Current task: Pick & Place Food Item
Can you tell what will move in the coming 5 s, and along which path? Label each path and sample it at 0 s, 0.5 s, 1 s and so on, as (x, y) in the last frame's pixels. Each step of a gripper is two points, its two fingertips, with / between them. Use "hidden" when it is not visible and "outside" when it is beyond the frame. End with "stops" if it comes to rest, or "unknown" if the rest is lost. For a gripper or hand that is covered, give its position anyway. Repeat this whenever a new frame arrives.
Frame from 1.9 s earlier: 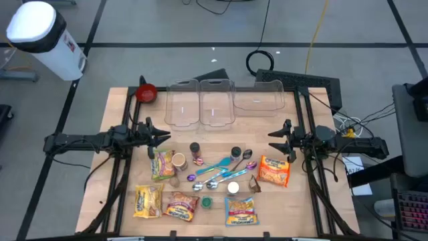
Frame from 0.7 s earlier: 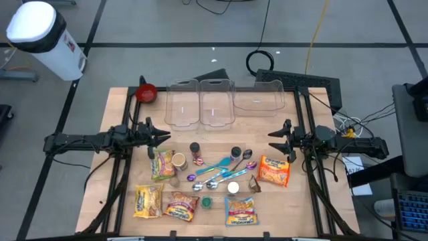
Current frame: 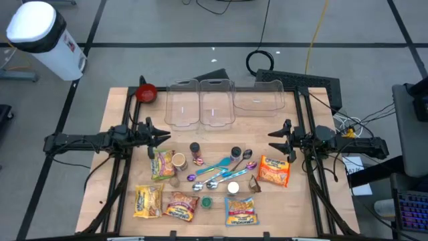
robot's right gripper: (267, 146)/(266, 138) (267, 146)/(266, 138) (267, 146)/(266, 138) (267, 146)/(266, 138) (267, 146)/(266, 138) (267, 146)/(266, 138) (267, 146)/(266, 138) (267, 146)/(266, 138) (267, 146)/(266, 138) (267, 146)/(266, 138) (274, 139)/(272, 132)

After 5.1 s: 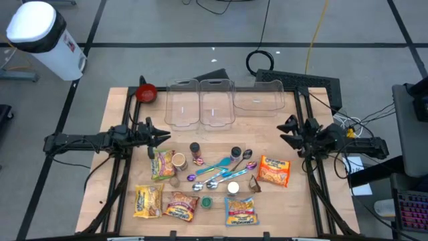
orange ramen packet: (274, 171) (274, 171) (274, 171) (274, 171) (275, 171) (274, 169) (263, 164) (252, 133) (266, 106) (274, 86) (262, 91)
robot's right gripper: (276, 138)/(273, 131) (277, 149)/(272, 138) (269, 159)/(271, 150) (268, 162)/(271, 154) (270, 163)/(271, 158) (267, 160)/(267, 159) (261, 155)/(261, 155) (257, 125)/(257, 125) (272, 79)/(272, 79) (273, 84)/(273, 84) (258, 83)/(258, 83)

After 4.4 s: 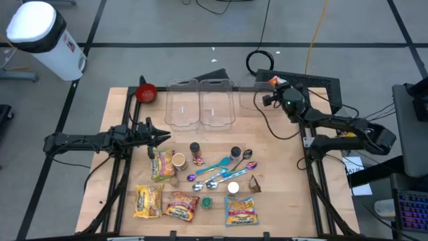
orange ramen packet: (277, 85) (265, 90) (253, 95) (248, 97) (248, 98) (248, 98) (251, 99) stops
robot's right gripper: (274, 84)/(274, 84) (262, 83)/(262, 83) (248, 88)/(248, 88) (241, 86)/(241, 86) (239, 91)/(239, 91) (235, 92)/(238, 91) (235, 93)/(240, 88) (243, 105)/(248, 99) (239, 131)/(239, 122) (240, 152)/(238, 142) (250, 200)/(243, 187)

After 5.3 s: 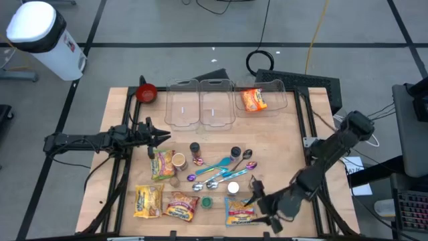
blue ramen packet: (241, 211) (241, 211) (241, 211) (241, 211) (242, 209) (237, 196) (232, 184) (232, 149) (247, 109) (261, 93) (272, 90)
robot's right gripper: (250, 221)/(245, 206) (250, 219)/(246, 206) (253, 216)/(249, 207) (250, 214)/(249, 210) (250, 213)/(250, 213) (250, 213)/(250, 213) (242, 187)/(242, 187) (238, 148)/(238, 148) (253, 105)/(253, 105) (269, 88)/(269, 88) (274, 90)/(274, 90)

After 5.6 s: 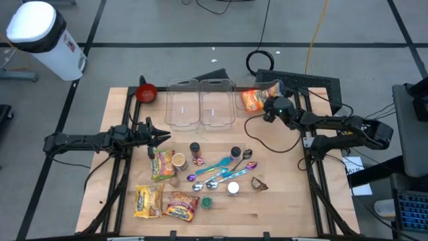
blue ramen packet: (273, 92) (270, 89) (272, 86) (270, 92) (268, 97) (264, 100) (264, 101) stops
robot's right gripper: (269, 97)/(269, 97) (259, 97)/(259, 97) (269, 90)/(270, 90) (275, 92)/(275, 92) (270, 99)/(270, 99) (262, 98)/(262, 98) (272, 95)/(272, 95) (266, 103)/(269, 102) (260, 104)/(267, 100) (265, 98)/(266, 97) (267, 109)/(267, 109)

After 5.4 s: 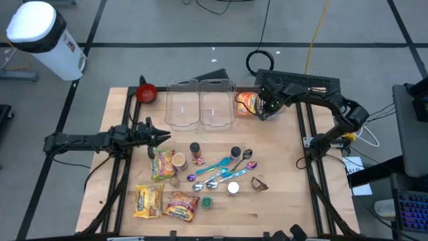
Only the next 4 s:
robot's right gripper: (266, 110)/(266, 110) (268, 103)/(268, 103) (269, 122)/(269, 122) (271, 116)/(271, 116) (270, 114)/(270, 114) (265, 118)/(265, 118) (255, 129)/(255, 129) (251, 135)/(251, 135) (256, 141)/(256, 141)

